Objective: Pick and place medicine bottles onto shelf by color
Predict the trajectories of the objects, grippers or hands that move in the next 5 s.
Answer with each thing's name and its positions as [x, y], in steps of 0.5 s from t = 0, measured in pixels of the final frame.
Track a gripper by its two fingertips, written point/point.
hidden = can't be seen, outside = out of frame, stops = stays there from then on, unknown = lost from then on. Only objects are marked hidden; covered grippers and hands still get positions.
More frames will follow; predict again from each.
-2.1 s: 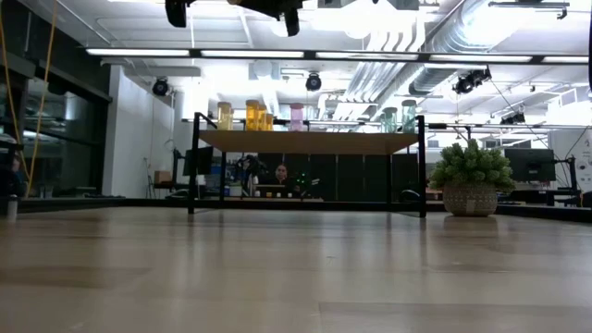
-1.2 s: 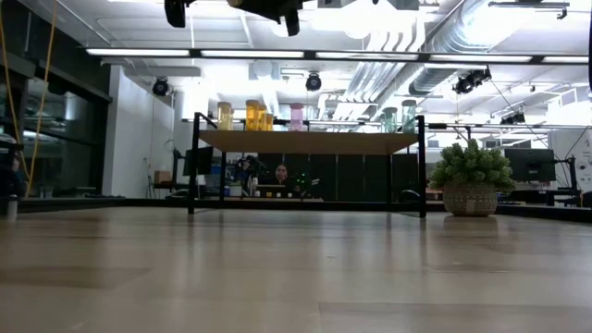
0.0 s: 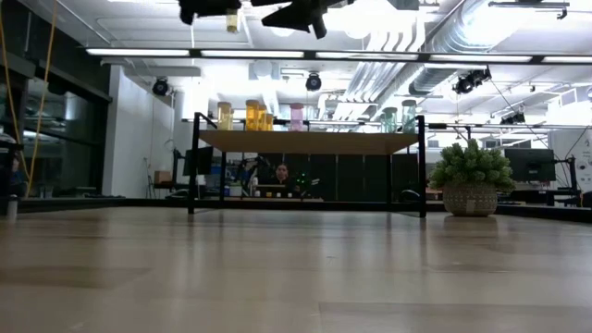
pale yellow medicine bottle: [232, 19] [232, 63] [233, 95] [230, 111] [228, 117] stops
robot's left gripper: [237, 11]/[240, 7] [236, 61]/[236, 56] [238, 95]/[238, 90] [237, 106]/[237, 103] [237, 110]/[237, 107] [239, 116]/[239, 114] [239, 124]/[239, 121] [239, 126]/[239, 123] [239, 125]/[239, 120] [240, 116]/[241, 109] [237, 59]/[238, 48]

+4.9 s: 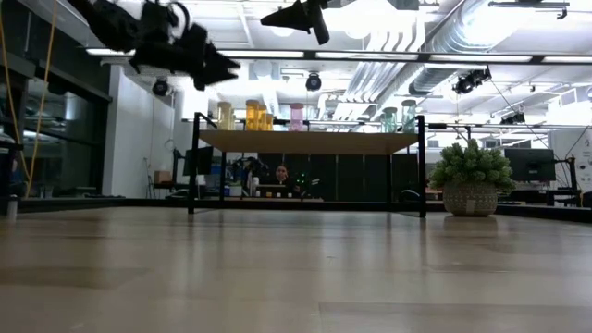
robot's left gripper: [239, 77]/[241, 68] outside outside outside outside outside outside [177, 3]/outside outside outside outside
robot's right gripper: outside/[262, 22] outside/[266, 12] outside/[292, 9] outside/[327, 3] outside/[376, 23] outside/[417, 26] outside/[419, 26] [428, 6]/[423, 38] [432, 18]/[428, 49] stops

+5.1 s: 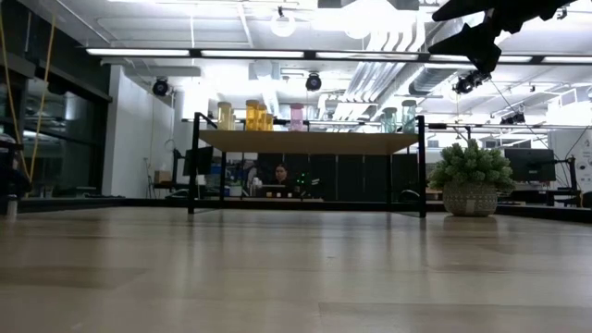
pink medicine bottle: hidden hidden hidden hidden hidden hidden hidden hidden hidden [236, 2] [255, 33]
robot's left gripper: outside outside outside outside outside outside outside outside outside outside [267, 25]/[270, 19]

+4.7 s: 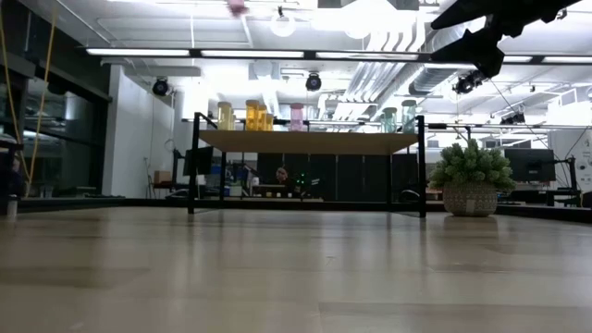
pink medicine bottle: [236, 2] [268, 54] [290, 104] [293, 109] [294, 114] [293, 117] [295, 118] stops
robot's left gripper: outside [283, 47]/[288, 44] [289, 97]/[294, 95] [288, 106]/[293, 103] [291, 108]/[296, 107] [291, 109]/[295, 107] [293, 110]/[296, 108] [299, 117]/[303, 115] stops
robot's right gripper: [431, 30]/[430, 58] [427, 32]/[428, 59] [421, 38]/[427, 65] [398, 60]/[409, 85] [386, 67]/[398, 92] stops

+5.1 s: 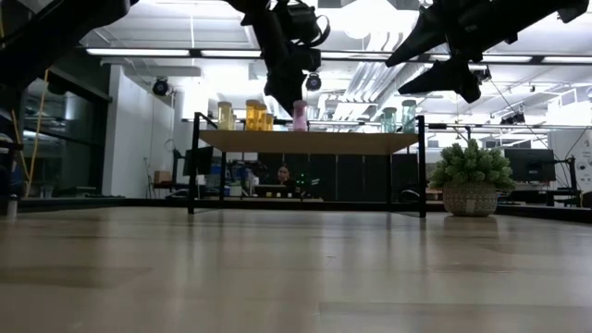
robot's left gripper: [297, 117]/[300, 114] [297, 117]/[302, 114] [296, 116]/[301, 114] [303, 93]/[309, 90] [310, 22]/[315, 8] outside outside outside outside outside outside
robot's right gripper: [386, 67]/[398, 92] [386, 67]/[398, 92] [386, 67]/[398, 92] [386, 67]/[398, 92] [386, 67]/[398, 92] [386, 67]/[397, 91] [384, 6]/[392, 38] outside outside outside outside

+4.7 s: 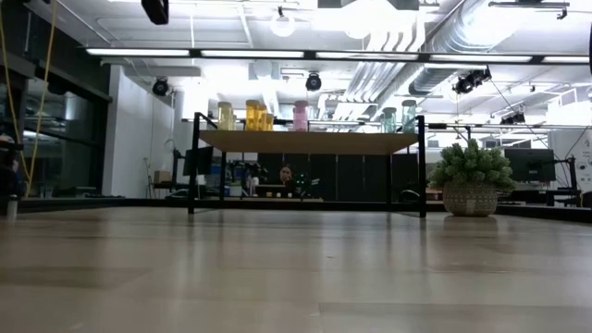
pink medicine bottle: hidden hidden hidden hidden hidden hidden [353, 22] [355, 62] [338, 41] [314, 15] [297, 10]
robot's left gripper: outside outside outside outside outside outside outside outside outside [276, 5]/[276, 5] outside
robot's right gripper: outside outside outside outside outside outside [390, 1]/[393, 11] [355, 57]/[363, 64] [354, 37]/[357, 49] outside/[314, 6] outside/[306, 13]

